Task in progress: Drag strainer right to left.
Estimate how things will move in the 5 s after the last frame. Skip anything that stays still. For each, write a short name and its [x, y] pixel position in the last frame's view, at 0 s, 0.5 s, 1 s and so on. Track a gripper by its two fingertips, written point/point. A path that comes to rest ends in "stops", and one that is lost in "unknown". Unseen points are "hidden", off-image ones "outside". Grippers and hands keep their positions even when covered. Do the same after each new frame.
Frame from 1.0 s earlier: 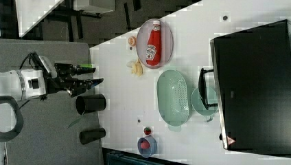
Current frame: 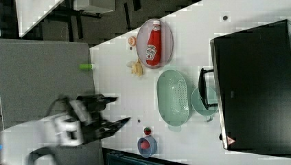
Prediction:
green oval strainer: [174, 98] [173, 99] [172, 99] [171, 100] [165, 99] [159, 98] [151, 99] [144, 100] [137, 100] [130, 100] [124, 101]
robot gripper: [118, 98]/[131, 118] [135, 95]/[145, 116] [151, 92]/[158, 114] [168, 89]/[172, 112] [164, 90]/[167, 109] [159, 90]/[162, 106] [151, 91]/[154, 107] [144, 92]/[146, 108] [137, 93]/[138, 108] [128, 92]/[130, 106] [122, 93]/[126, 109]

